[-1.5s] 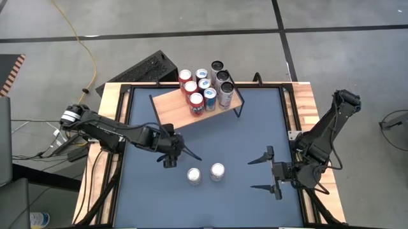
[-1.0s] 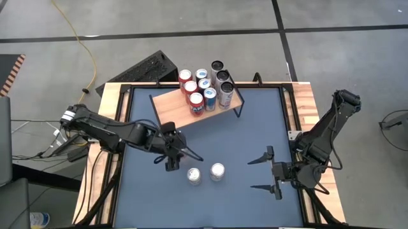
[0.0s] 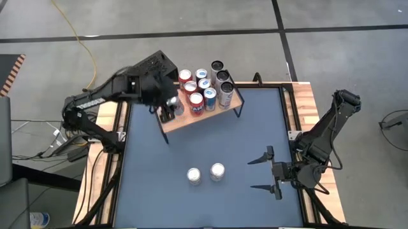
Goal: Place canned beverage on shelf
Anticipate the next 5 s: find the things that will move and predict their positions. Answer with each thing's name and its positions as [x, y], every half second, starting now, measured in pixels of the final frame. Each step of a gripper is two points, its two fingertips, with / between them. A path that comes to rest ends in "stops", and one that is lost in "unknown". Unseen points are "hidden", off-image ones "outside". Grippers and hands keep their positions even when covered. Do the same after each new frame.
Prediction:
silver Diet Coke can: [176, 106] [175, 100] [174, 94] [173, 90] stops
robot's left gripper: [173, 93]/[177, 105] [169, 75]/[174, 86] [170, 77]/[174, 88] [171, 77]/[176, 88] [172, 78]/[176, 88] [172, 77]/[177, 89] [171, 76]/[176, 89] [171, 71]/[176, 85] [175, 108]/[175, 125] [195, 173]/[191, 193] [197, 171]/[193, 190]

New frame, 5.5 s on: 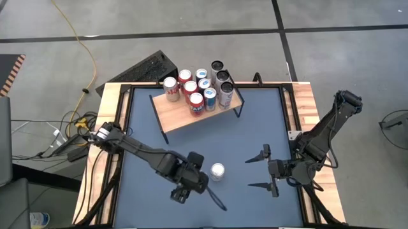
silver Diet Coke can: hidden [194, 177] [194, 177] [194, 177] [194, 177] hidden hidden [180, 105] [178, 107] [176, 109] [174, 111]
robot's left gripper: [198, 173]/[192, 189] [201, 170]/[193, 185] [201, 169]/[193, 182] [199, 171]/[190, 184] [197, 173]/[190, 184] [193, 176]/[184, 188] [188, 145]/[181, 158] [182, 104]/[180, 118] [177, 102]/[176, 116] stops

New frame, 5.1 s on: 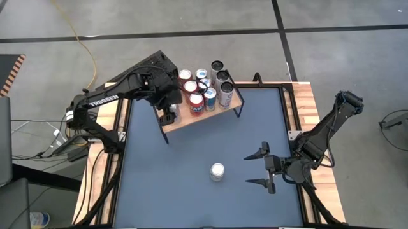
robot's left gripper: [174, 102]/[176, 116] [174, 93]/[177, 108] [179, 100]/[181, 116] [177, 135]/[180, 148] [166, 154]/[169, 168] [152, 168]/[154, 184] [150, 171]/[152, 187] [152, 170]/[154, 184] stops
robot's right gripper: [246, 180]/[245, 160] [246, 179]/[244, 159] [246, 178]/[244, 158] [230, 156]/[233, 137] [196, 142]/[200, 122] [172, 130]/[172, 112] [170, 121]/[170, 105] [168, 114]/[171, 97] [176, 125]/[173, 109] [177, 110]/[177, 109] [179, 104]/[179, 104]

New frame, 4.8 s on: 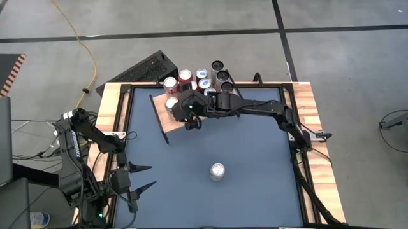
silver Diet Coke can: [173, 109] [178, 113] [183, 113] [183, 113] [183, 113] [183, 113] [183, 113] [183, 113] [181, 111] [180, 108] [180, 107]
robot's left gripper: [154, 170]/[157, 184] [155, 166]/[159, 180] [164, 142]/[171, 153] [164, 135]/[171, 144] [194, 147]/[198, 159] [200, 133]/[200, 134] [190, 126]/[190, 126] [189, 121]/[189, 121] [185, 117]/[185, 117] [182, 114]/[182, 114] [187, 115]/[187, 115]
robot's right gripper: [176, 104]/[176, 104] [178, 109]/[178, 109] [191, 106]/[191, 106] [239, 120]/[239, 120] [260, 138]/[260, 138] [262, 150]/[262, 150] [262, 155]/[262, 155] stops

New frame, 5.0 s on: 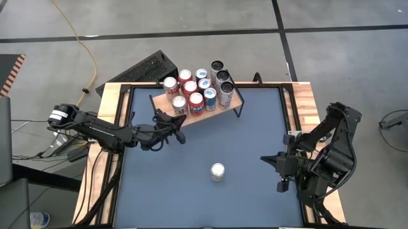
robot's left gripper: [187, 115]/[187, 115] [186, 113]/[186, 113] [182, 110]/[182, 110] [187, 116]/[187, 116] [188, 110]/[188, 110] [189, 109]/[189, 109] [186, 108]/[186, 108] [183, 106]/[183, 106] [182, 106]/[182, 106] [182, 105]/[182, 105] [194, 118]/[194, 118]

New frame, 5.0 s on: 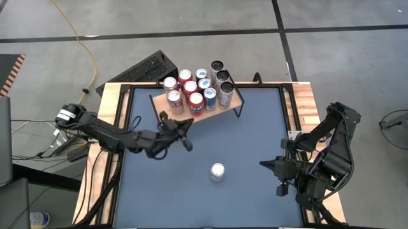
silver Diet Coke can: [217, 172] [217, 172] [217, 172] hidden hidden hidden hidden hidden [189, 128] [190, 144] [190, 148]
robot's left gripper: [194, 118]/[194, 118] [176, 157]/[177, 163] [165, 172]/[165, 183] [162, 182]/[161, 192] [162, 182]/[161, 193] [162, 181]/[161, 191] [162, 180]/[162, 191] [163, 181]/[162, 191] [163, 181]/[162, 191] [162, 178]/[162, 188] [165, 171]/[165, 181]
robot's right gripper: [260, 162]/[260, 162] [254, 179]/[254, 170] [226, 184]/[223, 169] [218, 178]/[213, 165] [219, 177]/[213, 164] [220, 176]/[214, 164] [216, 170]/[216, 159] [205, 160]/[207, 149] [193, 131]/[197, 121] [178, 122]/[182, 113] [195, 132]/[196, 124]

